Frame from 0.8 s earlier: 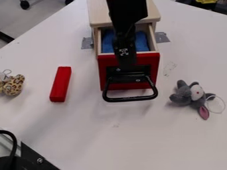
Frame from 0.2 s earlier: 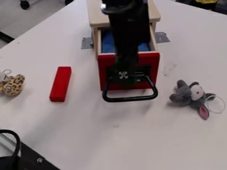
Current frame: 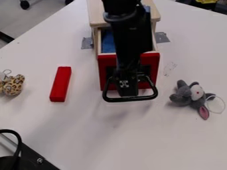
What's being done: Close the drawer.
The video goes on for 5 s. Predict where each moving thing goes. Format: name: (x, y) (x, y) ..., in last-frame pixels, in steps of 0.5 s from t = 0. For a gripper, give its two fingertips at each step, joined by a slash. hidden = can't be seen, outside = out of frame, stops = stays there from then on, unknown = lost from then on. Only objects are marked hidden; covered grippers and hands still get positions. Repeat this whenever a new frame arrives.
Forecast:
red-fronted wooden drawer with black handle: (127, 58) (127, 58) (127, 58) (127, 58) (127, 58) (127, 58) (127, 58) (126, 57) (126, 50) (126, 42) (124, 35)
black robot gripper: (128, 96)/(128, 76) (129, 109)/(130, 88) (131, 123)/(133, 101) (136, 130)/(137, 107) (131, 137)/(134, 113) (126, 142)/(129, 119) (125, 143)/(127, 122) (127, 137)/(129, 116) (126, 125)/(127, 105) (123, 112)/(123, 93) (121, 100)/(121, 82)

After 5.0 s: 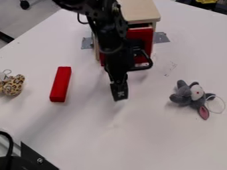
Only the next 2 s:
red-fronted wooden drawer with black handle: (124, 35) (123, 32) (123, 30) stops
black robot gripper: (121, 100)/(121, 82) (119, 94)/(119, 77) (118, 92)/(117, 74) (119, 91)/(118, 73) (121, 89)/(119, 71)

